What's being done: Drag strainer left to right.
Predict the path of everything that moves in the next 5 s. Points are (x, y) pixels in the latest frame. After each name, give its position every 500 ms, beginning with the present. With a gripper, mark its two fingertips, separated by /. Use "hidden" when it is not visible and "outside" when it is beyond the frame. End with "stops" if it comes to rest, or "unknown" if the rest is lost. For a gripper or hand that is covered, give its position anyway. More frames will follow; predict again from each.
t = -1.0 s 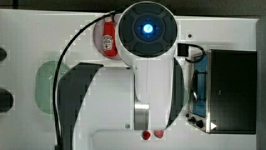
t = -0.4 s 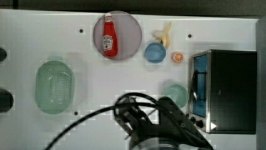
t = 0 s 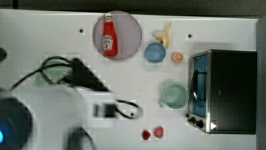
green oval strainer: (55, 87) (55, 87) (55, 87) (55, 87) (61, 87) (69, 87) (82, 84) (99, 83) (114, 83) (135, 85) (144, 86)
gripper: (103, 109)/(82, 87) (61, 113)/(51, 94) (53, 105)/(49, 86) (67, 99)/(66, 82) (74, 97)/(73, 80) (82, 97)/(82, 81) (92, 90)/(93, 73) (107, 92)/(109, 76) (122, 93)/(124, 77) (146, 95)/(148, 79) (157, 95)/(159, 79)

